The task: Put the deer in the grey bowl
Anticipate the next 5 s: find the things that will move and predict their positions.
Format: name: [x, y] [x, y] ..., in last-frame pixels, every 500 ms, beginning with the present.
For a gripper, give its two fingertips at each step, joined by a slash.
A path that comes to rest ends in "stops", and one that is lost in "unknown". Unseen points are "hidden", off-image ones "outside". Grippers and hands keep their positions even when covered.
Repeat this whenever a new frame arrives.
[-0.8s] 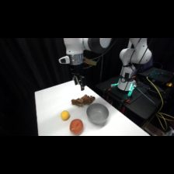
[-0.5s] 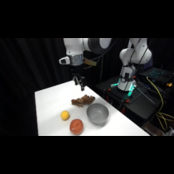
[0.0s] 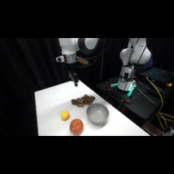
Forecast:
brown plush deer: [83, 101] [83, 101] [83, 101] [83, 101] [82, 101] [79, 92] [81, 89] [87, 93] [90, 99] [90, 105] [90, 111]
black robot gripper: [76, 86]/[73, 81] [80, 92]/[77, 87] [83, 97]/[81, 93] [85, 103]/[83, 99] [83, 102]/[83, 99] [81, 91]/[80, 90] [83, 88]/[82, 86] [90, 92]/[89, 90] [94, 97]/[92, 95] [94, 102]/[93, 100] [95, 108]/[93, 106]

